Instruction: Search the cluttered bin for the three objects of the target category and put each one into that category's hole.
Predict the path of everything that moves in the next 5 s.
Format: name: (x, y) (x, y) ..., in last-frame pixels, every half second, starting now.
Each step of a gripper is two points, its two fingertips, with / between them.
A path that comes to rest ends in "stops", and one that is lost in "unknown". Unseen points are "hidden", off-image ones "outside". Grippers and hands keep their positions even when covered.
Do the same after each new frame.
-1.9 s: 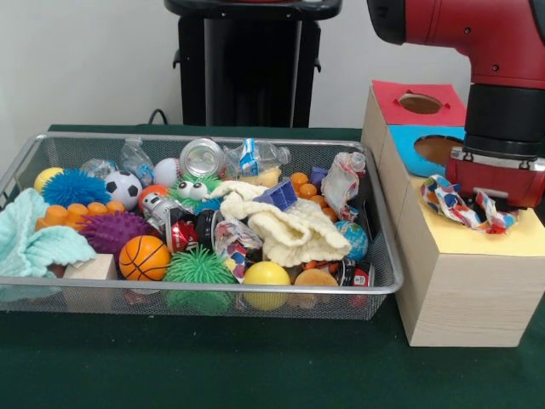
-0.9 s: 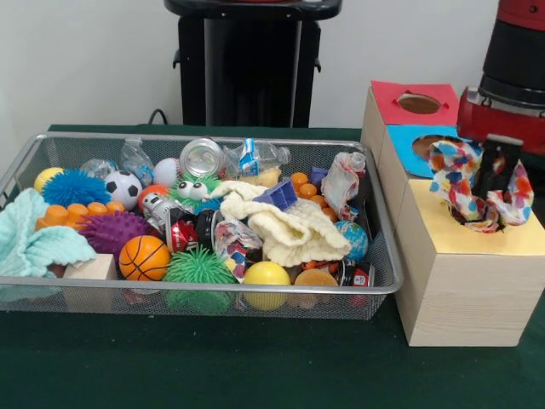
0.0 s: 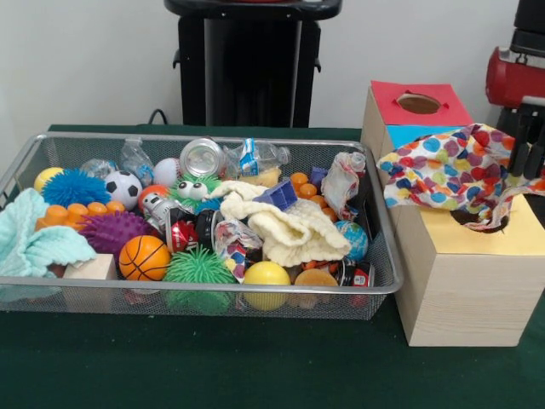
crumpled polka-dot paper: (465, 173) (462, 174) (459, 173) (456, 169) (448, 176) (446, 179) (461, 178) (466, 175) stops
gripper: (517, 173)/(517, 173) (517, 196)/(517, 196) (506, 189)/(506, 189) (502, 187)/(502, 187) (472, 216)/(472, 216) (460, 225)/(460, 225) (486, 202)/(486, 202) (511, 176)/(511, 176) (511, 175)/(511, 175) (495, 171)/(495, 171) (477, 159)/(477, 159)

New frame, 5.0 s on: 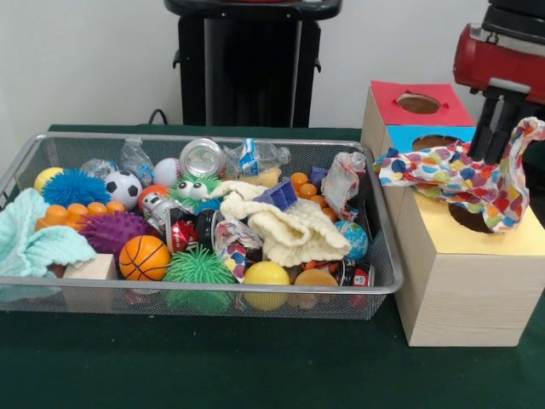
crumpled polka-dot paper: (470, 175) (470, 175) (471, 175) (471, 177) (470, 197) (473, 215) (473, 219) (474, 220) (479, 220) (485, 220) (486, 222)
gripper: (478, 159)/(478, 159) (440, 152)/(440, 152) (434, 164)/(434, 164) (455, 169)/(455, 169) (469, 206)/(469, 206) (470, 249)/(470, 249) (457, 254)/(457, 254) (457, 253)/(457, 253) (471, 249)/(471, 249) (486, 239)/(486, 239) (484, 257)/(484, 257)

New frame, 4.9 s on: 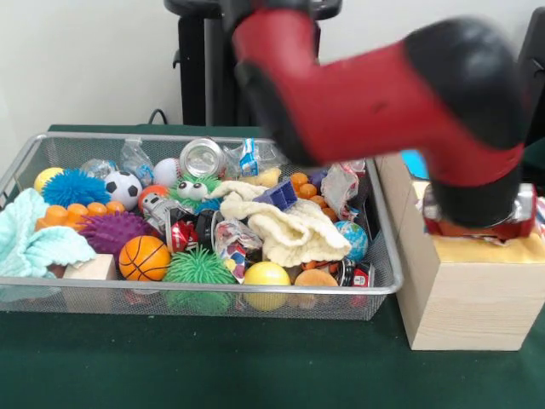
crumpled polka-dot paper: (486, 222) (484, 222) (484, 222) (480, 219) (479, 219) (479, 219) (479, 215) (479, 214) stops
gripper: (483, 259)/(483, 259) (475, 269)/(475, 269) (473, 269)/(473, 269) (473, 267)/(473, 267) (474, 265)/(474, 265) (474, 265)/(474, 265) (471, 257)/(471, 257) (469, 249)/(469, 249) (475, 238)/(475, 238) (499, 211)/(499, 211) (543, 172)/(543, 172)

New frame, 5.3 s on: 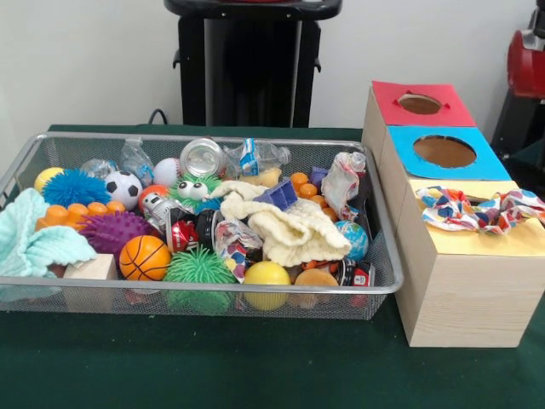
gripper: outside outside (529, 224)/(529, 224) (517, 229)/(517, 229) (534, 222)/(534, 222) outside (538, 208)/(538, 208) (511, 198)/(511, 198) (517, 191)/(517, 191) (520, 207)/(520, 207) (512, 214)/(512, 214)

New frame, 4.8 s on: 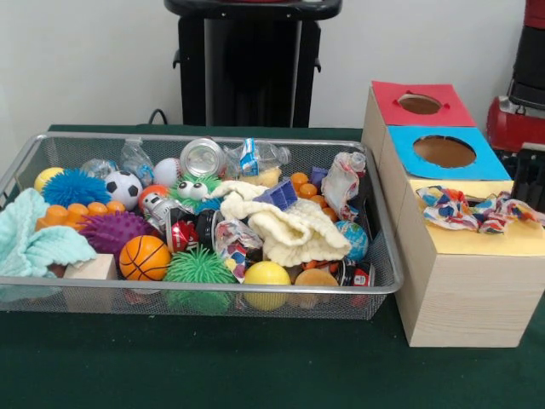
crumpled polka-dot paper: (480, 211) (478, 212) (466, 214) (463, 215) (462, 214) (462, 212) (464, 216) (467, 227) (467, 224) (466, 219) (466, 217)
gripper: (514, 211)/(514, 211) (510, 215)/(510, 215) (486, 226)/(486, 226) (480, 228)/(480, 228) (479, 228)/(479, 228) (461, 222)/(461, 222) (454, 233)/(454, 233) (467, 263)/(467, 263) (474, 261)/(474, 261) (475, 232)/(475, 232) (494, 207)/(494, 207)

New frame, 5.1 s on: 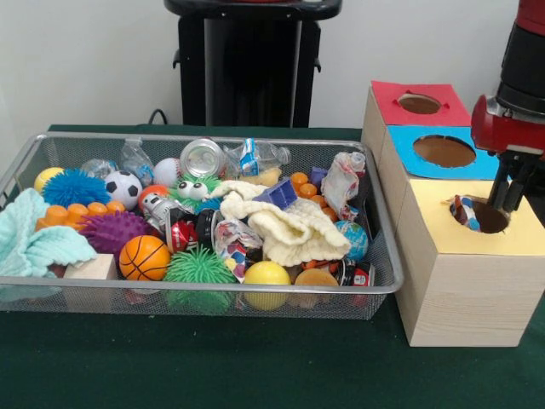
gripper: (496, 206)/(496, 206) (493, 207)/(493, 207) (502, 199)/(502, 199) (510, 200)/(510, 200) (471, 211)/(471, 211) (432, 221)/(432, 221) (386, 222)/(386, 222) (360, 220)/(360, 220) (355, 227)/(334, 221) (331, 239)/(291, 227) (283, 249)/(244, 236)

